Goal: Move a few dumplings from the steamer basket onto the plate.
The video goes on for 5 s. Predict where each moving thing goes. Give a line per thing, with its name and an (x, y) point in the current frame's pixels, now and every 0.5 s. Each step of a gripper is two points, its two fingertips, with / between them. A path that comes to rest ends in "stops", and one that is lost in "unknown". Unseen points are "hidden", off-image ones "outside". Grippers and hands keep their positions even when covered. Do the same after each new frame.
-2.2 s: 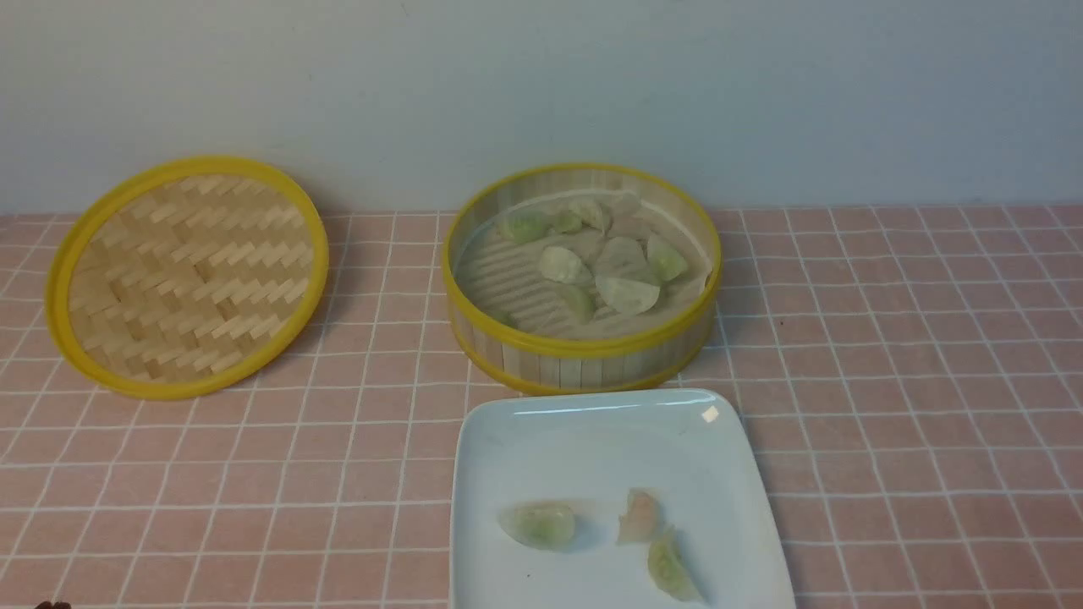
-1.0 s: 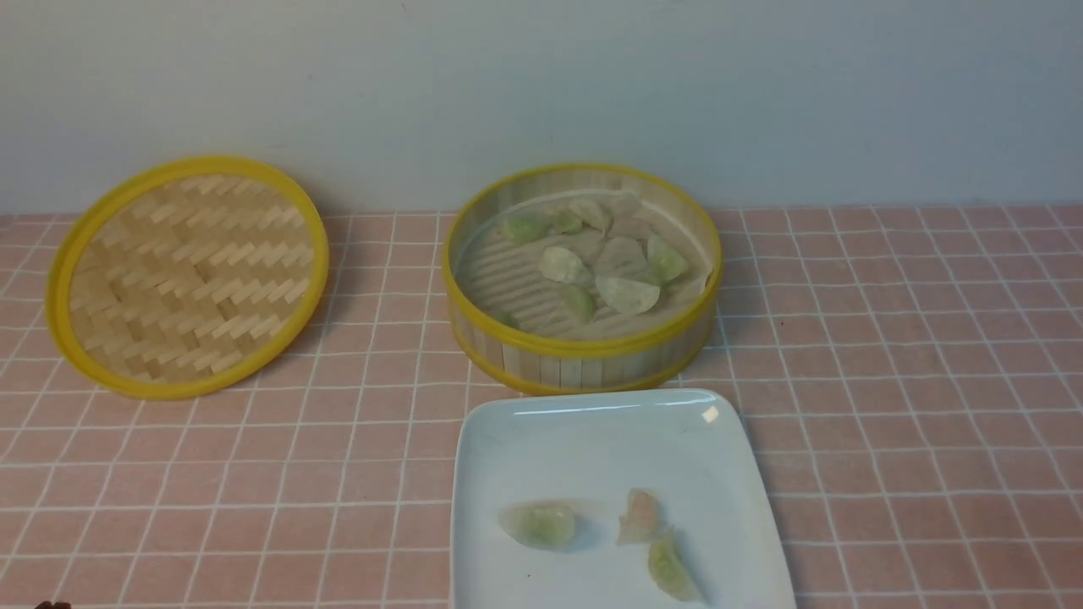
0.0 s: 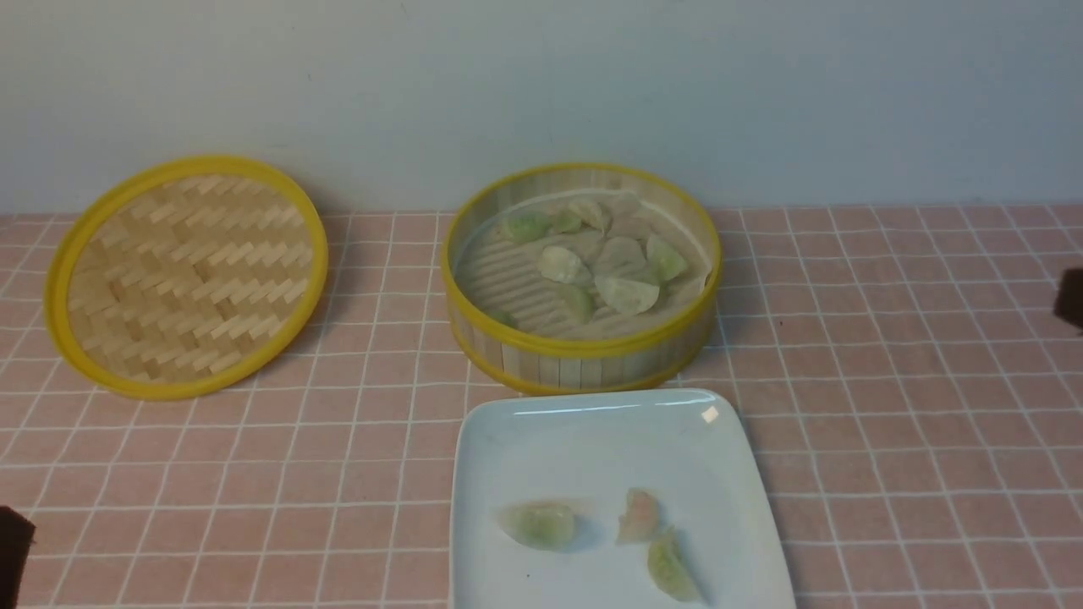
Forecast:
pale green dumpling: (667, 259) (667, 259) (667, 259) (671, 261) (685, 238) (705, 224) (704, 471) (721, 537) (736, 541) stops
pale green dumpling: (577, 301) (577, 301) (577, 301) (577, 301) (577, 301) (577, 301) (577, 301) hidden hidden (560, 250) (560, 323)
robot's left gripper: (28, 529)/(28, 529) outside (133, 505)/(133, 505) (159, 532)/(159, 532) (197, 408)/(197, 408) (393, 360)/(393, 360) (538, 286)/(541, 287) (556, 281)/(596, 294) (558, 288)/(593, 297) (564, 271)/(578, 275) (549, 209)/(565, 214)
robot's right gripper: (1073, 291)/(1073, 291) (867, 220)/(867, 220) (698, 204)/(720, 197) (644, 250)/(681, 237) (661, 229)/(683, 222) (667, 209)/(693, 202) (671, 472)/(696, 462) (659, 490)/(721, 466) (681, 370)/(750, 340) (711, 317)/(783, 284) (755, 311)/(826, 272)

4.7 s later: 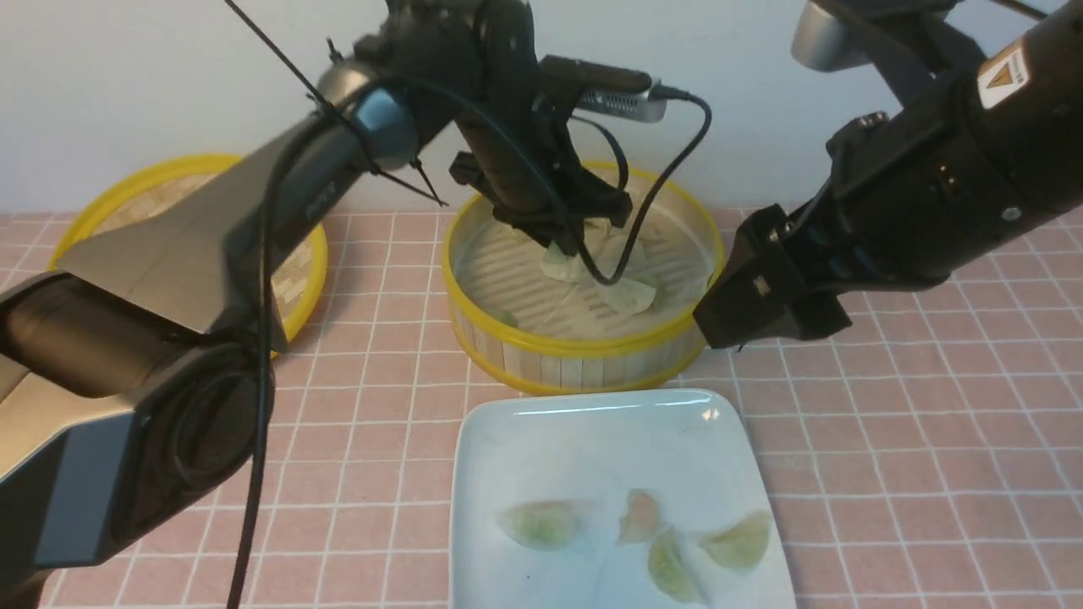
pale green dumpling: (560, 250) (560, 372) (566, 460) (574, 484) stops
robot's left gripper: (558, 239)/(572, 243) (523, 279)/(540, 284) (577, 452)/(592, 463) (566, 441)/(591, 457) (500, 328)/(500, 328) (277, 428)/(277, 428) (234, 451)/(234, 451) (167, 451)/(167, 451) (80, 606)/(80, 606) outside outside
robot's right gripper: (717, 323)/(789, 289) (811, 282)/(878, 245) (992, 206)/(1023, 187) outside outside outside outside stops

